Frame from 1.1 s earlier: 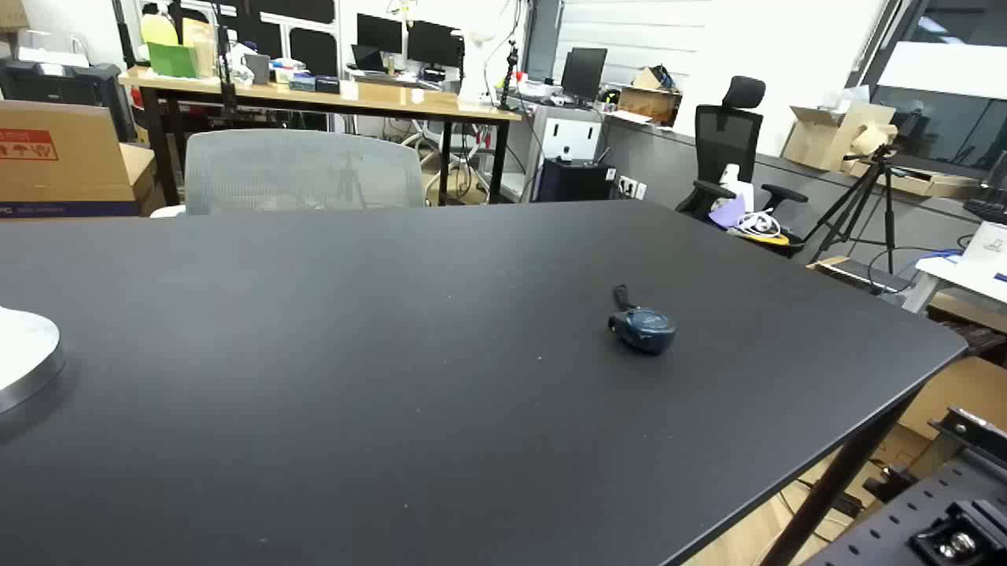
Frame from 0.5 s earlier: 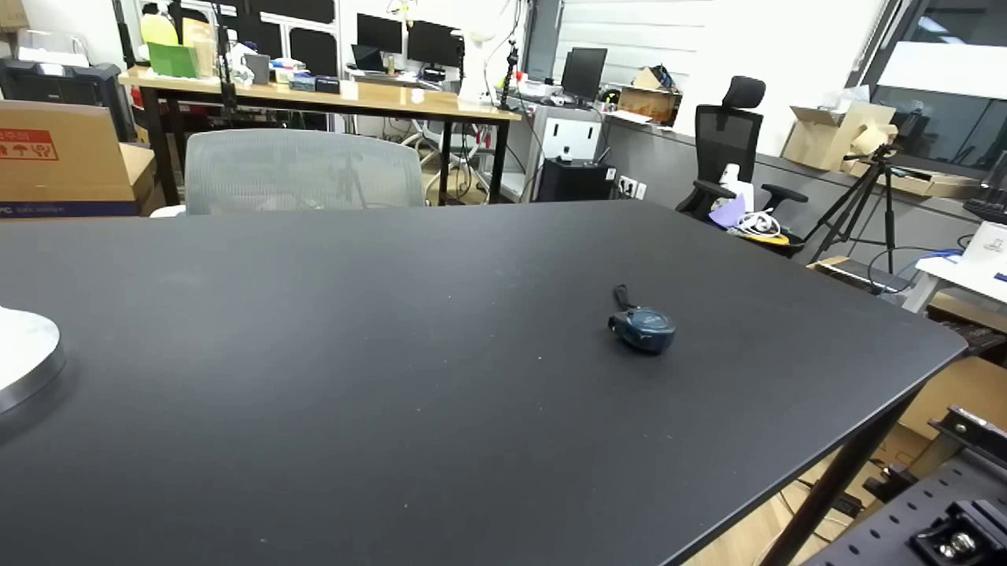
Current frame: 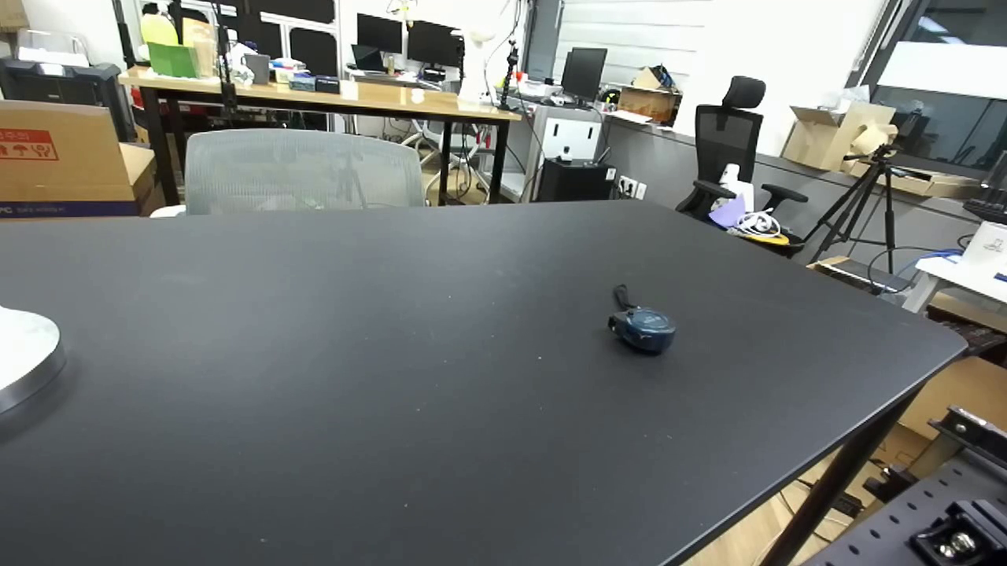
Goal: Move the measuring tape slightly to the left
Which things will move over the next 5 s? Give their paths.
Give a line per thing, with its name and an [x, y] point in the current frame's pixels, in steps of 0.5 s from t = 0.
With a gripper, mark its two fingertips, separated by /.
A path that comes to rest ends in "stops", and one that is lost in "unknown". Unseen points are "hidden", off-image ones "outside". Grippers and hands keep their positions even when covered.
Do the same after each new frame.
gripper: outside [626, 25]/[527, 1] [702, 120]/[629, 107] [728, 139]/[659, 129] [710, 169]/[645, 166] [682, 226]/[626, 234] [672, 276]/[618, 288] [684, 304]/[630, 317] [690, 313]/[637, 327] [682, 311]/[631, 325] [668, 317]/[619, 332]

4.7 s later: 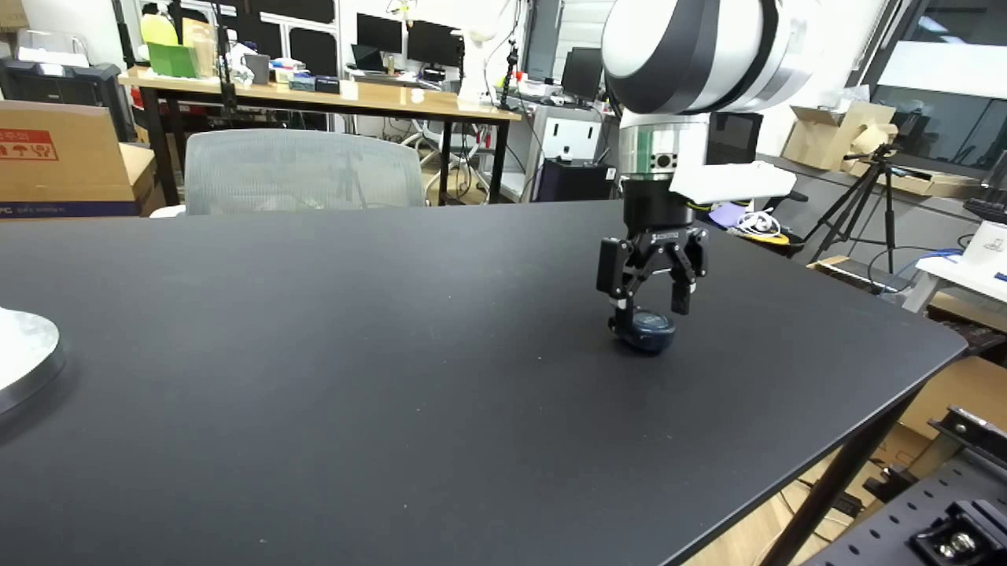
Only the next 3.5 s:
dark blue measuring tape: [644, 329] [635, 325] [624, 315] [595, 269] [564, 266] [539, 288] [530, 295] [524, 296]
gripper: [677, 312]/[627, 327] [656, 322]/[615, 334] [636, 313]/[600, 321] [605, 259]/[568, 264] [576, 260]/[536, 268] [550, 287]/[509, 298] [543, 290]/[503, 301] [541, 288]/[491, 300]

